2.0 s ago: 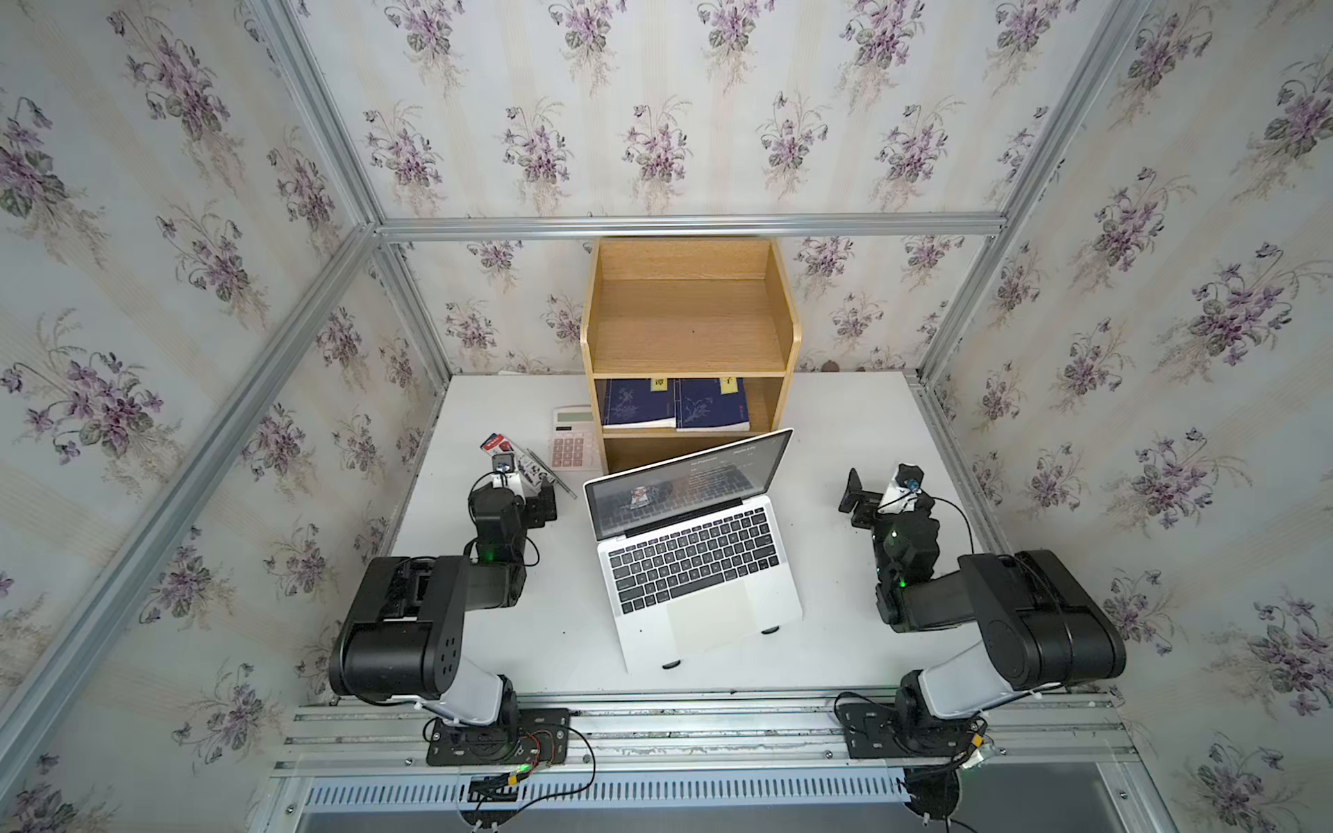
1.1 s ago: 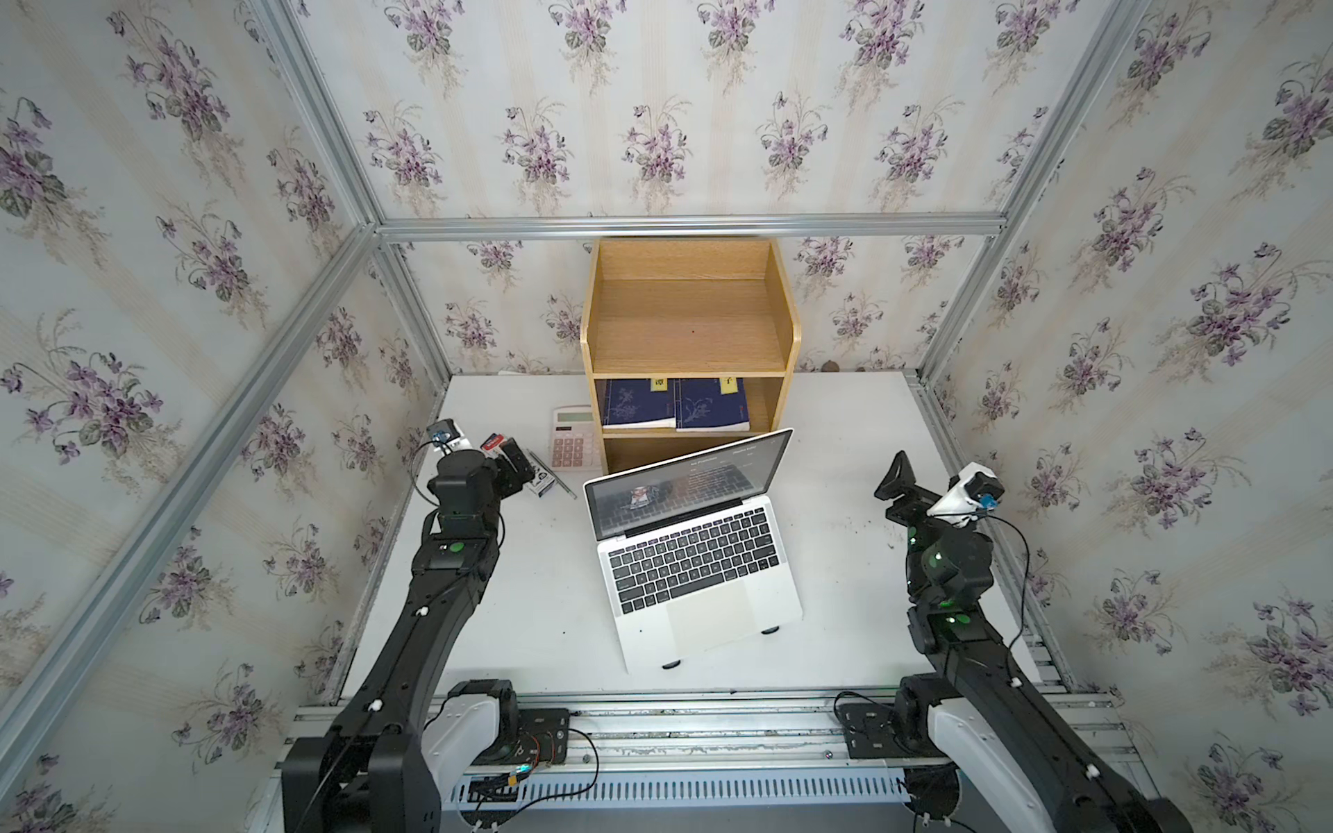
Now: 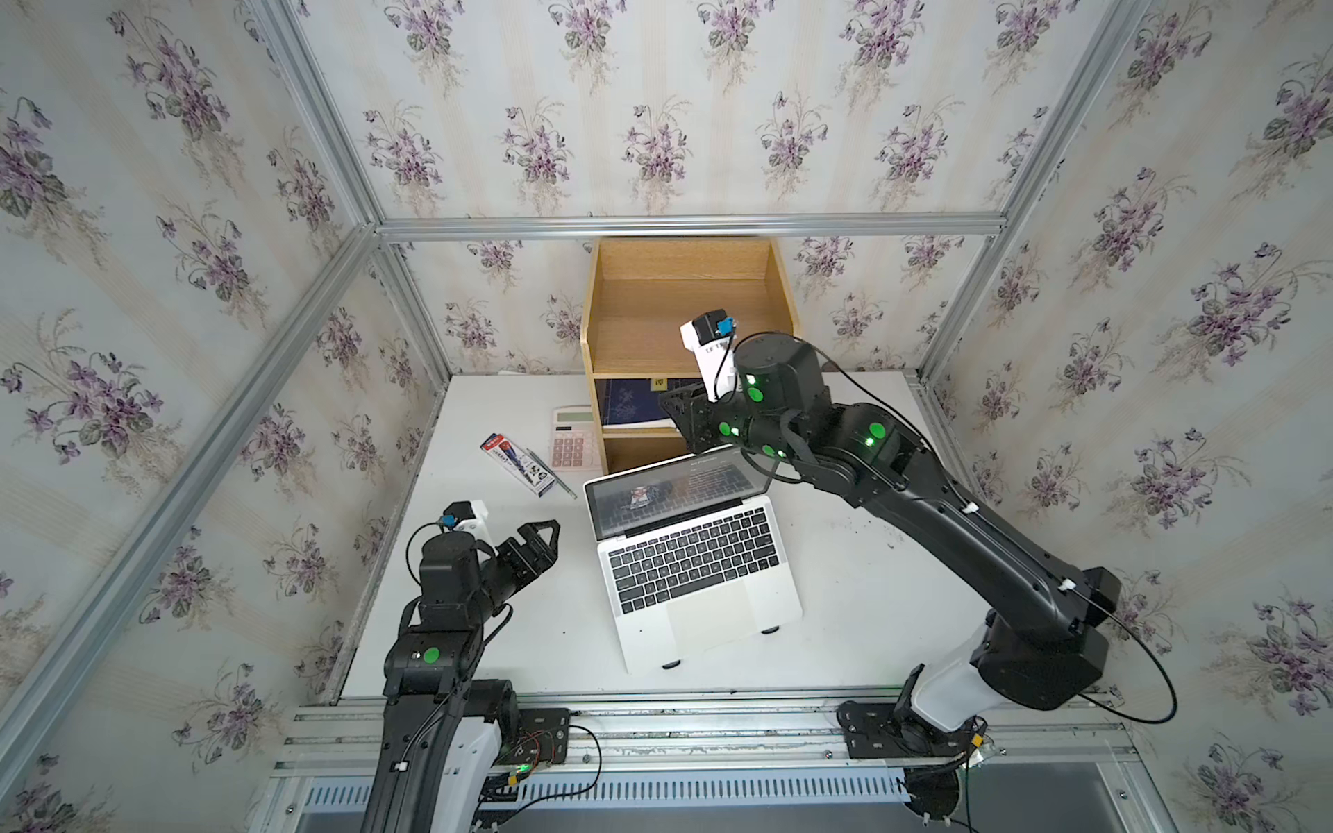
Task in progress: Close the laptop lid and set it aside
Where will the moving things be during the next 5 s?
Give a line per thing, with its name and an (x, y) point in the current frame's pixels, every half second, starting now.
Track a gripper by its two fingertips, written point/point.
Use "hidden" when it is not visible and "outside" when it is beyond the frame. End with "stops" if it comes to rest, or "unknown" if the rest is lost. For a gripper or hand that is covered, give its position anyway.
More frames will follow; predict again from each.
silver laptop: (694, 550) (694, 556) (698, 581) (700, 585) (700, 583) (700, 583) (700, 583) (704, 580) (710, 573) (707, 573) (688, 551)
robot's left gripper: (523, 551)/(557, 525) (517, 559)/(553, 532) (530, 559)/(561, 531) (556, 570)/(585, 550) (579, 594)/(600, 582) (600, 604)/(621, 595) (622, 608)/(642, 603) (641, 597)/(651, 597) (652, 588)/(656, 588) (650, 580)/(654, 581) (622, 566)/(625, 567)
robot's right gripper: (660, 401)/(672, 396) (667, 447)/(676, 442) (698, 520)/(703, 517) (704, 579)/(707, 578) (708, 584)/(711, 583) (741, 552)/(747, 550) (798, 547)/(804, 547) (794, 566)/(799, 567) (794, 568)/(799, 569) (816, 538)/(823, 540) (850, 514)/(863, 520)

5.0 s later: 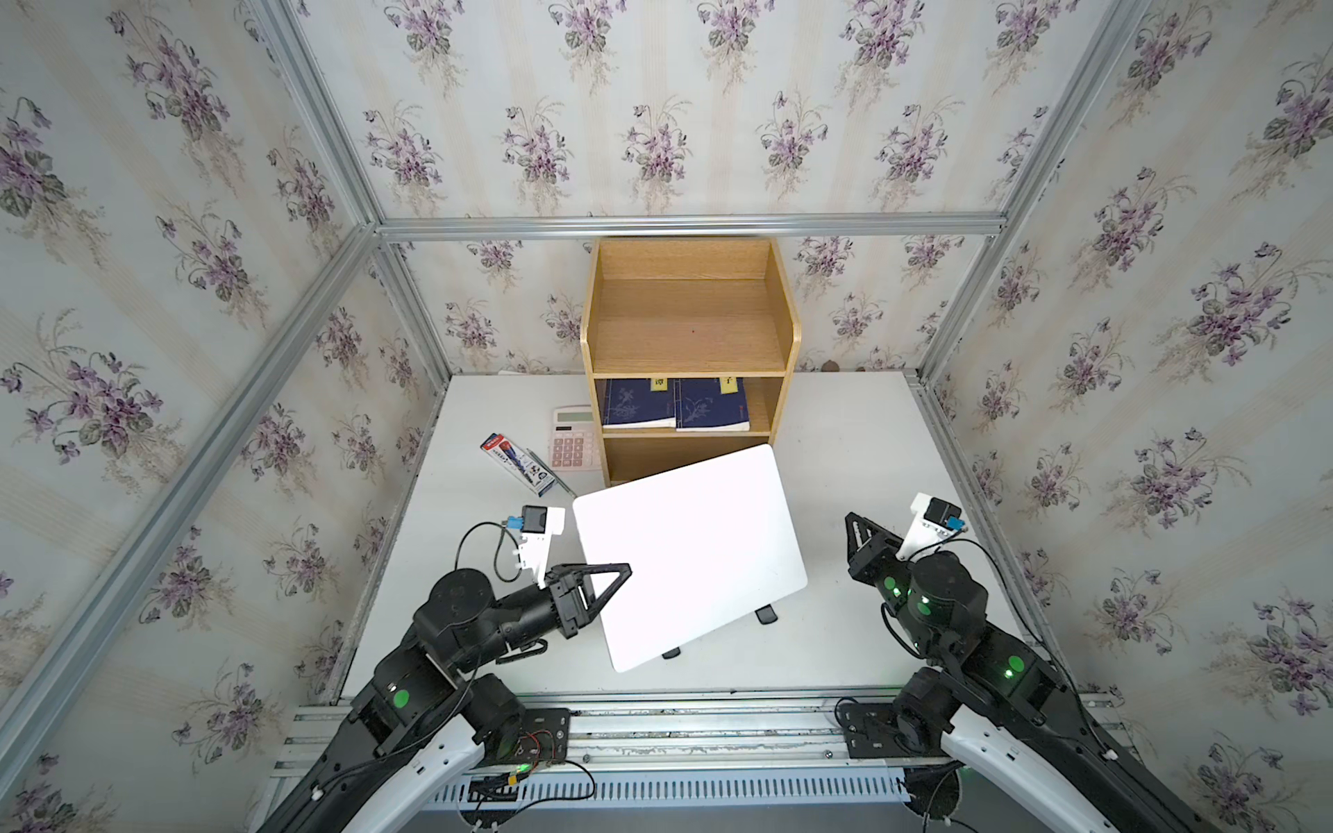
silver laptop: (692, 554) (641, 498) (598, 416) (618, 354) (665, 341) (678, 341) (676, 346) (681, 346) (686, 338) stops
robot's left gripper: (626, 566)/(629, 567) (571, 531)/(574, 532) (554, 462)/(556, 459) (584, 396)/(585, 390) (667, 369)/(669, 362) (671, 378)/(673, 372) (666, 386)/(666, 379) (675, 386)/(675, 369) (681, 375)/(683, 348) (678, 385)/(684, 341) (637, 444)/(652, 405)
robot's right gripper: (849, 515)/(860, 521) (857, 507)/(870, 513) (839, 509)/(851, 517) (831, 510)/(842, 522) (817, 516)/(827, 530) (814, 524)/(824, 541) (805, 524)/(818, 546) (800, 524)/(816, 548) (795, 521)/(816, 544) (796, 513)/(823, 538) (834, 507)/(870, 533)

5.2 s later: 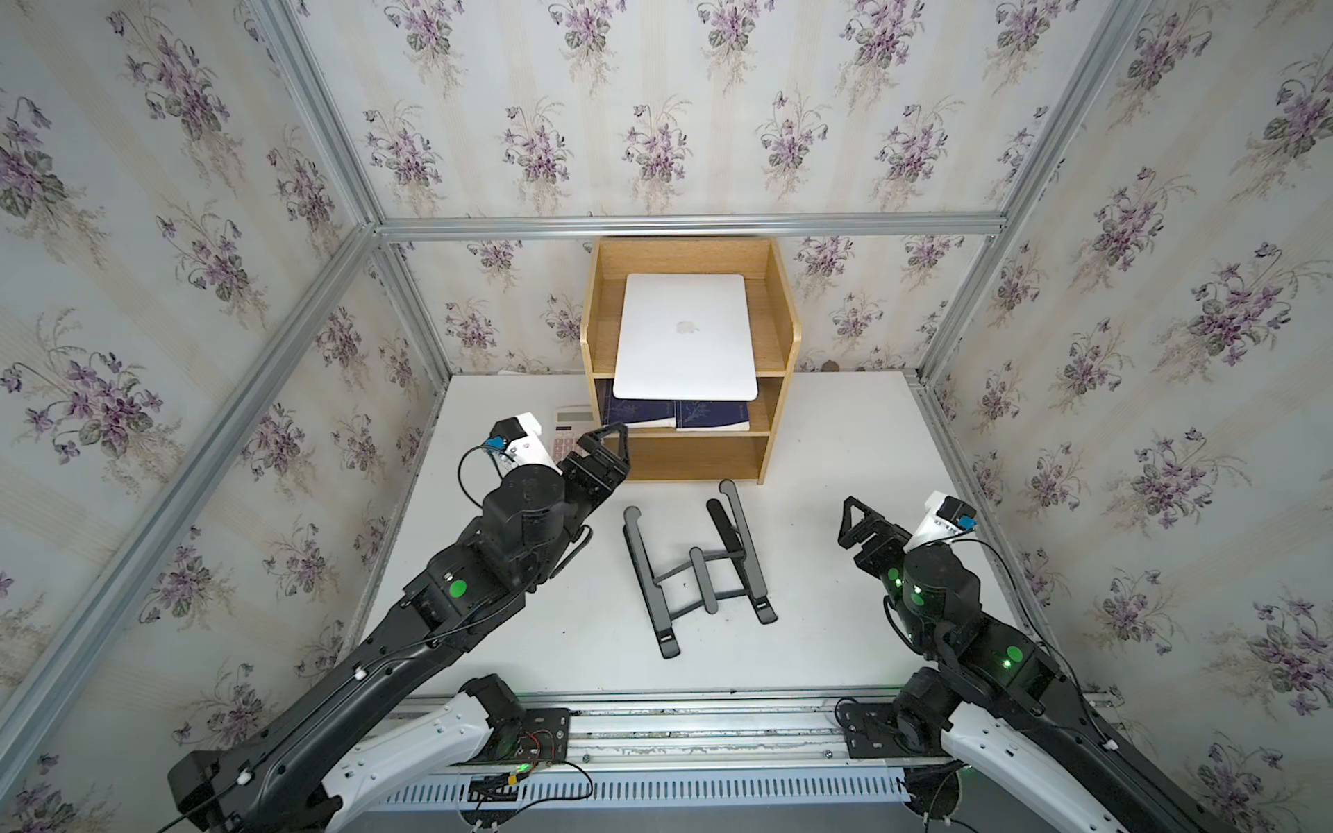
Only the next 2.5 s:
robot's left gripper: (593, 456)/(621, 426) (447, 497)/(508, 468) (436, 529)/(490, 504) (456, 510)/(509, 491) (478, 489)/(530, 478) (496, 488)/(547, 484)
robot's right gripper: (848, 500)/(890, 526) (843, 486)/(904, 499) (867, 478)/(925, 494) (875, 479)/(928, 498) (857, 473)/(909, 484) (857, 473)/(909, 483)

